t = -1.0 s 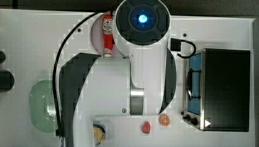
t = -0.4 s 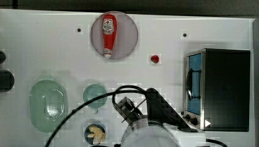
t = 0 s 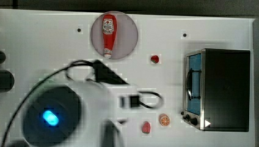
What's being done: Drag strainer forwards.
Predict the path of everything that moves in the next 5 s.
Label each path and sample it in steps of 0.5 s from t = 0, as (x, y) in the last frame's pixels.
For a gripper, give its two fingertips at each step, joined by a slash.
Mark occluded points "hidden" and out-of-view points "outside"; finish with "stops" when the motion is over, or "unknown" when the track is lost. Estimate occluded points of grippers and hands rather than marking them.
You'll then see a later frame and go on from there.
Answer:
green oval strainer: (49, 106) (49, 106) (49, 106) (49, 106) (49, 106) (49, 103) (50, 94) (51, 81) (52, 68) (52, 58) (52, 50)
gripper: (119, 108)/(97, 90) (80, 110)/(63, 95) (58, 104)/(45, 88) (59, 101)/(53, 84) (52, 103)/(51, 86) (50, 99)/(49, 81) (54, 91)/(54, 74) (53, 76)/(53, 59) (52, 64)/(52, 48) (54, 54)/(55, 37) (55, 47)/(56, 30)

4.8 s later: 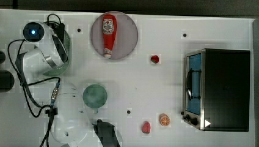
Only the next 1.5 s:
gripper: (54, 48)/(55, 32) (55, 45)/(56, 28) (56, 49)/(58, 32) (52, 40)/(49, 19)

